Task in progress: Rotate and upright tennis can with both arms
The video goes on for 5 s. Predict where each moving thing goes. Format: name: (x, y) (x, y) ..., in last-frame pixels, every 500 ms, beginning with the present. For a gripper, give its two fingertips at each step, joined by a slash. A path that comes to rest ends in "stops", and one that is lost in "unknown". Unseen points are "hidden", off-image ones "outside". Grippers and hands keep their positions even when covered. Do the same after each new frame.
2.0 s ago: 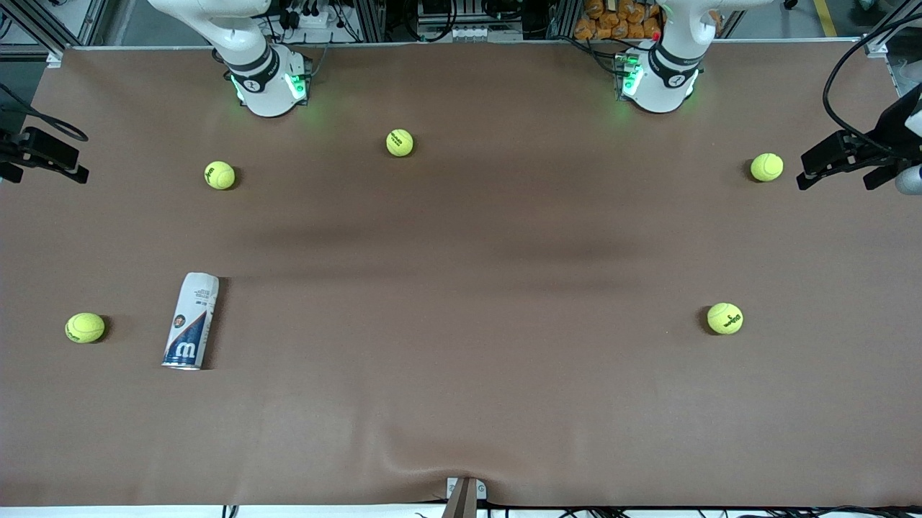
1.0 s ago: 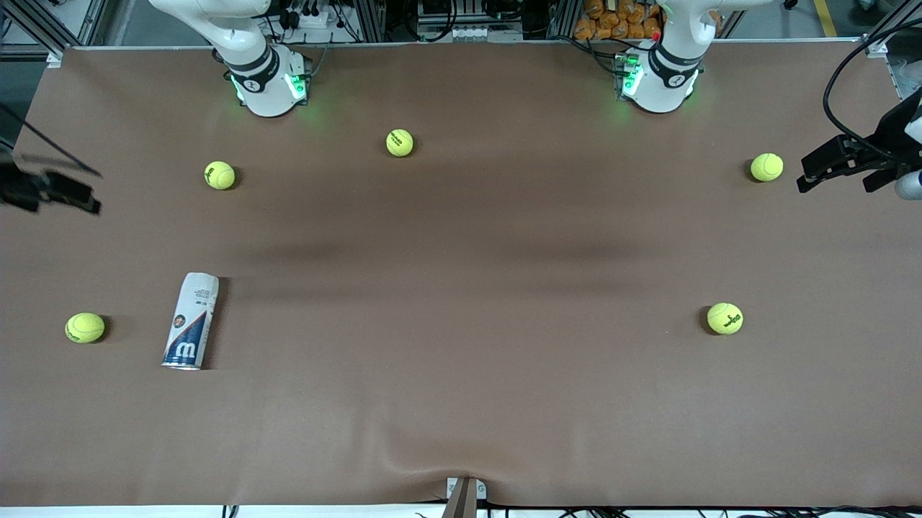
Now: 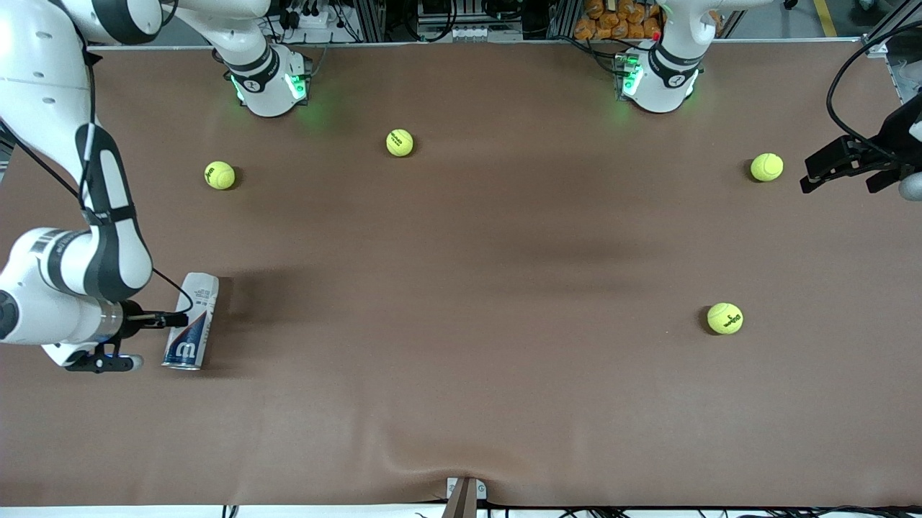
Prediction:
white and blue tennis can: (192, 321) (192, 321) (193, 321) (196, 324) (232, 330) (334, 315) (434, 284) (452, 272) (452, 280) (452, 274) (452, 262)
robot's left gripper: (806, 189)/(867, 187) (807, 190)/(868, 188) (806, 192)/(867, 190) (806, 192)/(866, 190) (807, 191)/(868, 190) (807, 191)/(868, 191) (804, 194)/(864, 194) (797, 198)/(854, 197) (785, 206)/(837, 206) (754, 220)/(792, 224) (696, 232)/(712, 232)
robot's right gripper: (144, 321)/(183, 321) (166, 325)/(203, 326) (176, 323)/(211, 321) (183, 327)/(207, 324) (217, 342)/(241, 331) (327, 322)/(348, 302) (415, 296)/(426, 270) (453, 288)/(453, 263) (454, 295)/(451, 263) (468, 287)/(465, 253) (394, 301)/(411, 260)

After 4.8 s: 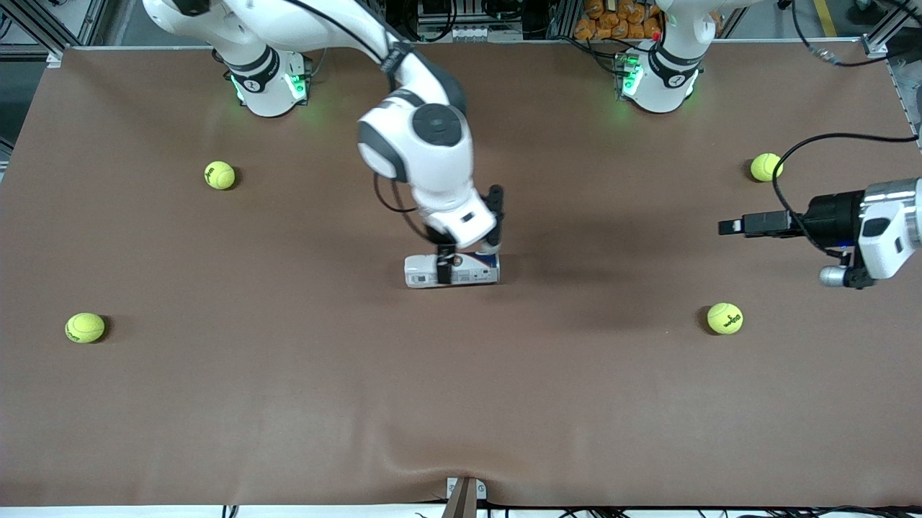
white and blue tennis can: (452, 269) (452, 254) (452, 252) (451, 251) (452, 253) (452, 256) (452, 258) (452, 258) (451, 259) (446, 256) (443, 253)
robot's left gripper: (721, 229)/(746, 231) (657, 236)/(670, 235) (604, 234)/(619, 233) (572, 223)/(583, 226) (534, 236)/(540, 241) (516, 253)/(522, 257) (498, 254)/(504, 257) (490, 251)/(496, 254) (482, 257)/(486, 259) (482, 260)/(482, 260) (474, 254)/(475, 254)
robot's right gripper: (449, 281)/(453, 243) (289, 327)/(323, 289) (142, 290)/(191, 271) (60, 198)/(112, 196) (45, 162)/(96, 169) (25, 151)/(82, 160) (22, 156)/(82, 160) (41, 165)/(99, 167) (62, 168)/(121, 166) (35, 142)/(89, 143) (17, 132)/(73, 134)

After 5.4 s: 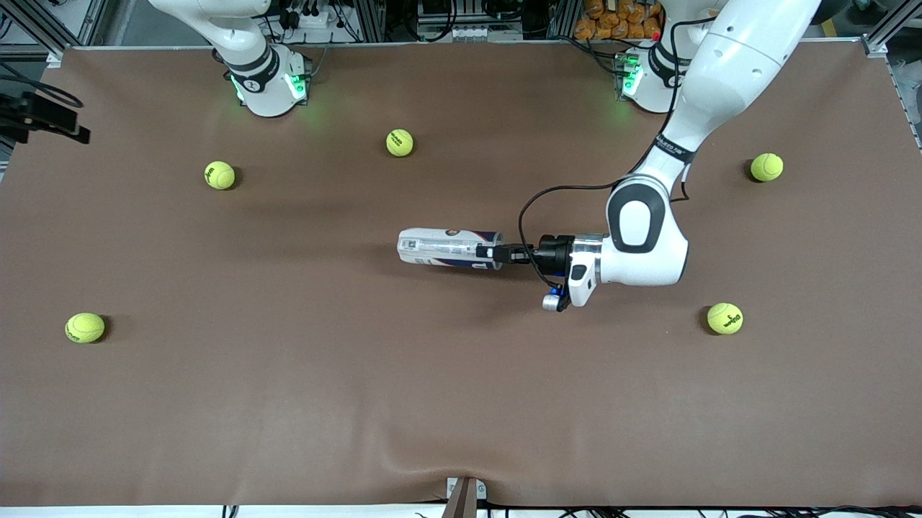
white and blue tennis can: (449, 249) (452, 244) (454, 239) (460, 227) (462, 218) stops
robot's left gripper: (477, 252)/(477, 252) (472, 251)/(473, 251) (459, 241)/(460, 241) (453, 224)/(455, 223) (451, 209)/(453, 209) (452, 213)/(454, 212) (444, 217)/(462, 210) (430, 215)/(462, 202) (442, 222)/(484, 203) (500, 251)/(546, 236) (564, 278)/(613, 268)
robot's right gripper: (31, 138)/(87, 138) (46, 144)/(103, 141) (14, 181)/(76, 182) (15, 198)/(77, 199) (40, 200)/(94, 199) (40, 190)/(92, 190) (33, 178)/(89, 182) (18, 172)/(76, 176) (5, 159)/(67, 160) (23, 170)/(82, 172) (23, 173)/(82, 172)

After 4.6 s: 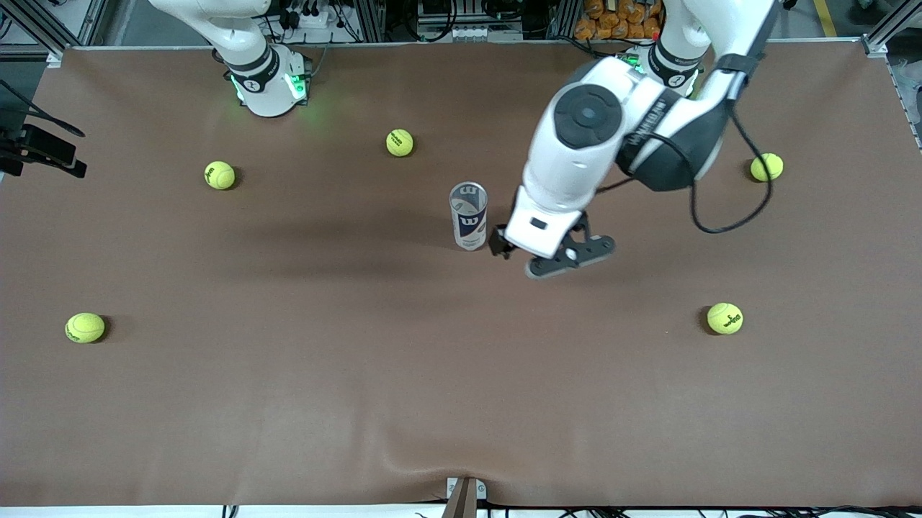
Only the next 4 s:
robot's left gripper: (506, 254)/(553, 239) (574, 280)/(623, 271) (669, 271)/(723, 265) (760, 211)/(825, 206) (787, 184)/(855, 179) (808, 183)/(874, 180) (813, 191)/(878, 188) stops

